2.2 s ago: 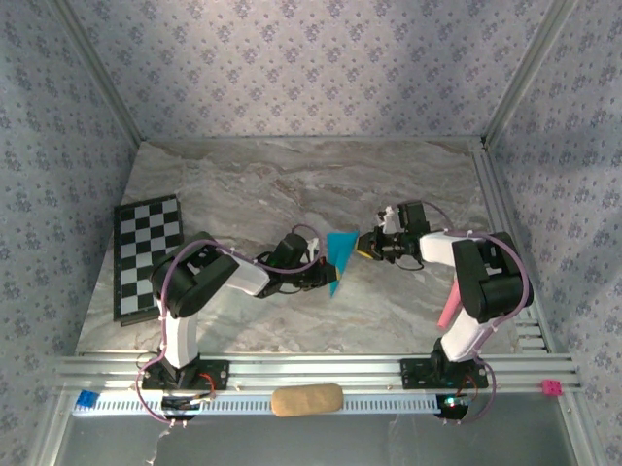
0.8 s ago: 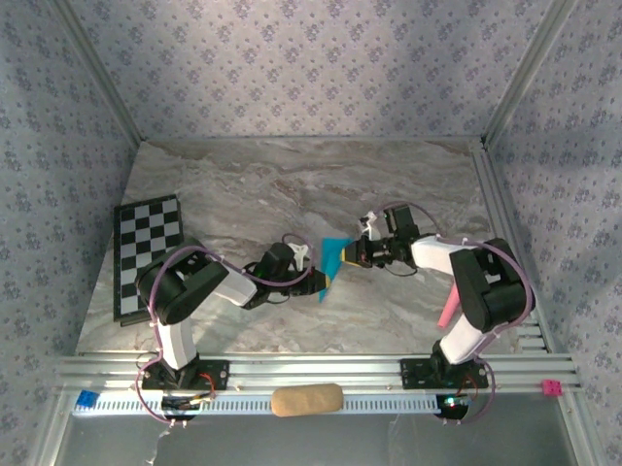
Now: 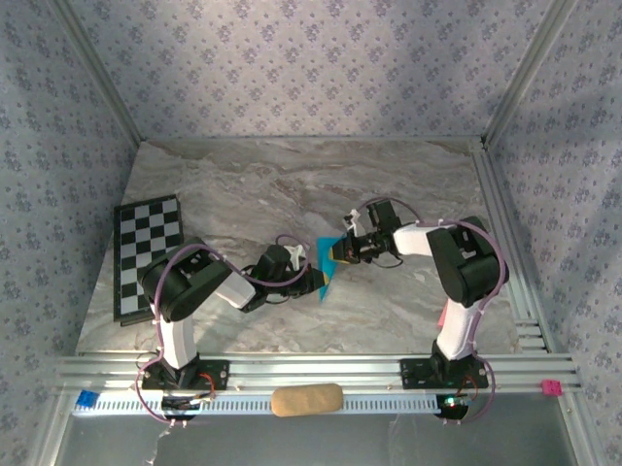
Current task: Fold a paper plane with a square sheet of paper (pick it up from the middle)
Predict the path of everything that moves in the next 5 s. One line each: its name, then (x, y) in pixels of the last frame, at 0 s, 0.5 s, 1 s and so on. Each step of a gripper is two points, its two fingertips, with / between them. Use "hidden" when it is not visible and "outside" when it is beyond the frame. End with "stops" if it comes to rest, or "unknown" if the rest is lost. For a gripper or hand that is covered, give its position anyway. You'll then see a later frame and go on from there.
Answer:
teal folded paper: (328, 262) (322, 260) (330, 266) (336, 271) (336, 272) (336, 273) (334, 272) stops
robot's left gripper: (327, 281)/(327, 281) (327, 281)/(327, 281) (327, 284)/(327, 284) (329, 292)/(330, 292) stops
robot's right gripper: (329, 257)/(329, 257) (326, 259)/(327, 260) (339, 255)/(343, 257) (364, 261)/(366, 262) (351, 268)/(352, 268) (343, 273)/(344, 273) (336, 272)/(337, 272) stops

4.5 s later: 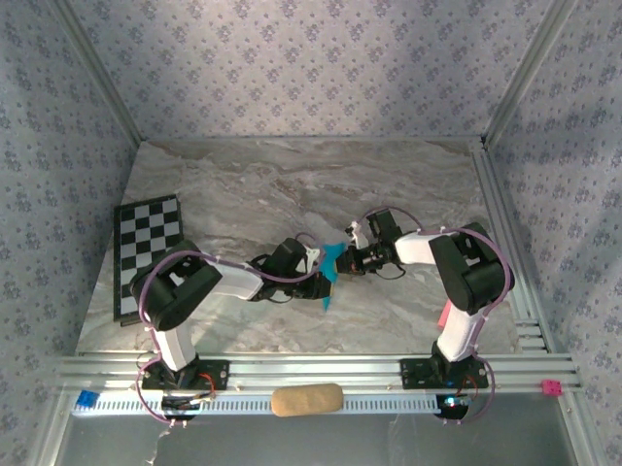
robot's left gripper: (330, 292)/(332, 292) (329, 294)/(332, 294) (324, 295)/(329, 295) (324, 296)/(329, 296) (325, 301)/(326, 301) (324, 306)/(325, 306) (324, 310)/(325, 310) (316, 314)/(322, 315) (330, 279)/(331, 279) (335, 283)/(337, 283) (330, 285)/(331, 285)

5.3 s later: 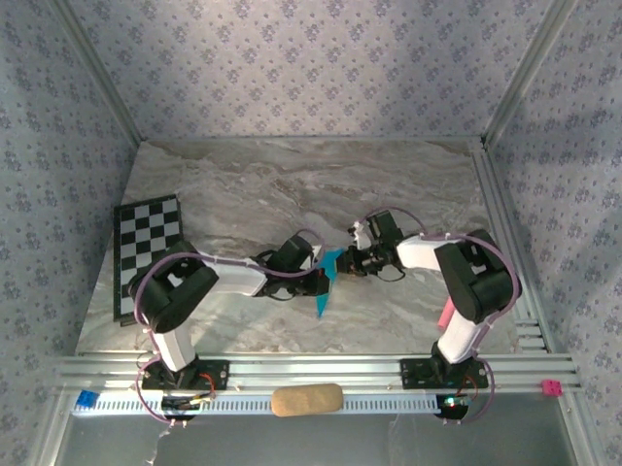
robot's left gripper: (328, 289)/(328, 289) (324, 296)/(325, 296) (324, 296)/(324, 296) (324, 296)/(324, 296) (324, 296)/(324, 296) (323, 295)/(324, 296) (326, 287)/(328, 287) (328, 293)/(331, 293) (321, 302)/(324, 302) (303, 321)/(304, 321) (317, 284)/(318, 284)
robot's right gripper: (335, 269)/(338, 270) (334, 267)/(334, 267) (333, 278)/(334, 278) (345, 259)/(346, 259) (341, 257)/(341, 257) (333, 276)/(333, 276) (336, 271)/(336, 271) stops

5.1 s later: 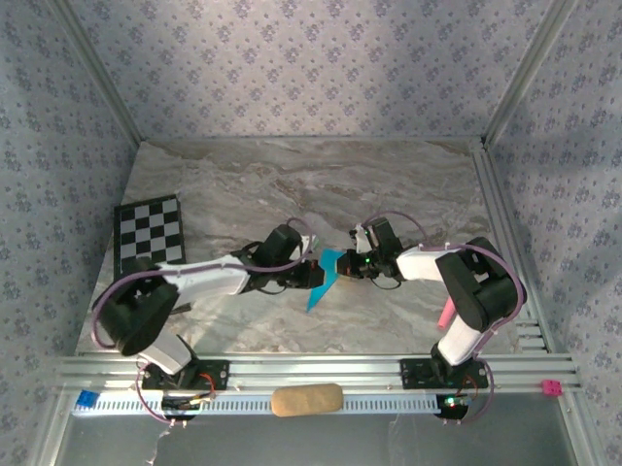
robot's left gripper: (324, 280)/(324, 280) (323, 287)/(323, 287) (325, 289)/(325, 289) (327, 289)/(327, 289) (320, 278)/(327, 277) (307, 277)/(314, 276) (311, 287)/(318, 286) (314, 286)/(320, 286) stops
robot's right gripper: (337, 269)/(338, 269) (338, 268)/(338, 268) (341, 269)/(341, 269) (358, 254)/(359, 255) (357, 257)/(362, 260) (348, 265)/(354, 267) (343, 270)/(349, 272) stops

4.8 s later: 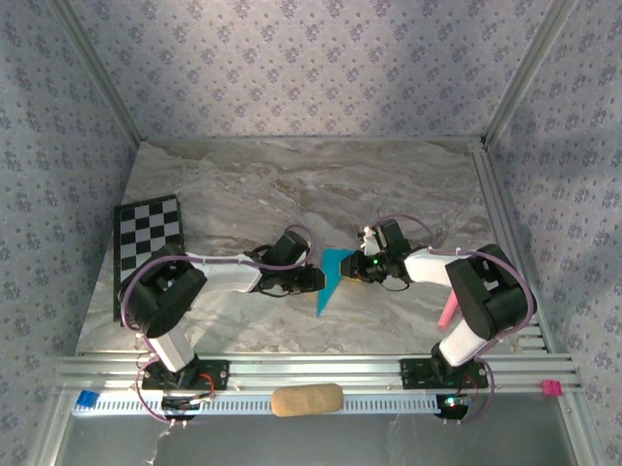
robot's left gripper: (317, 286)/(323, 285) (320, 286)/(325, 284) (318, 285)/(325, 283) (321, 286)/(328, 285) (324, 286)/(330, 284) (330, 285)/(334, 284) (331, 283)/(332, 283) (325, 278)/(326, 278) (324, 278)/(325, 278) (321, 276)/(325, 276) (313, 281)/(325, 278)

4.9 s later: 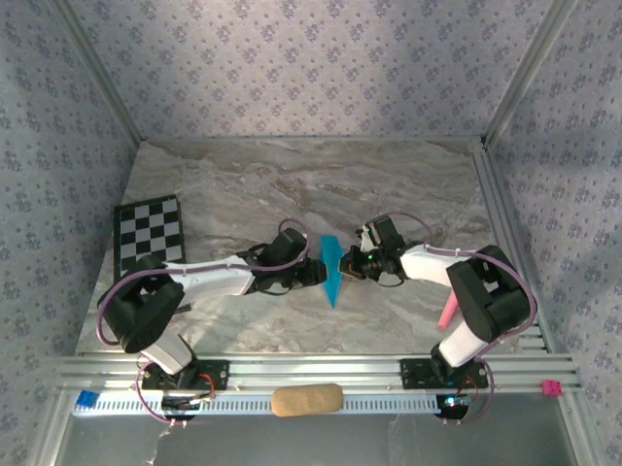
robot's left gripper: (314, 278)/(325, 275) (318, 282)/(330, 279) (324, 278)/(333, 276) (328, 278)/(337, 275) (328, 279)/(334, 278) (328, 281)/(333, 280) (330, 279)/(332, 279) (320, 273)/(321, 273) (314, 277)/(316, 277) (312, 278)/(316, 278) (314, 277)/(321, 278)
robot's right gripper: (339, 269)/(340, 269) (339, 269)/(340, 269) (339, 269)/(340, 269) (338, 268)/(338, 268) (338, 268)/(338, 269) (338, 269)/(339, 269) (338, 269)/(340, 270) (355, 257)/(363, 262) (358, 262)/(366, 267) stops

